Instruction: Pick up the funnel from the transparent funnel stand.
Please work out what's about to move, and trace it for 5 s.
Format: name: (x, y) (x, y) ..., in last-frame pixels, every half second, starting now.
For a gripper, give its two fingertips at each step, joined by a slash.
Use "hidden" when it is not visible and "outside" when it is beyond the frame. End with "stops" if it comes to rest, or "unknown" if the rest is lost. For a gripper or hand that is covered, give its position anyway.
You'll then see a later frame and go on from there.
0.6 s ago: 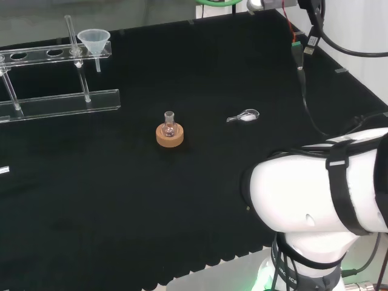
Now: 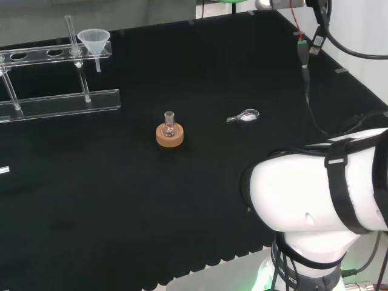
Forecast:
robot gripper: outside outside outside (165, 23)/(191, 21) (103, 10)/(137, 11) (68, 9)/(106, 11) (70, 26)/(107, 28) (69, 40)/(104, 42) (68, 54)/(99, 53) (67, 53)/(97, 53) (69, 49)/(98, 50)

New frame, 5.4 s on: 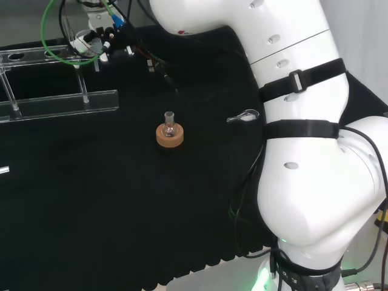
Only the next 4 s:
translucent plastic funnel: (93, 45) (92, 45) (92, 45) (90, 46) (88, 49) (86, 39) (82, 19) (84, 4) hidden
robot gripper: (72, 50)/(99, 51) (76, 47)/(99, 48) (76, 46)/(99, 47) (75, 47)/(97, 48) (74, 52)/(96, 53) (71, 45)/(94, 46) (67, 28)/(91, 29) (67, 7)/(91, 8) outside

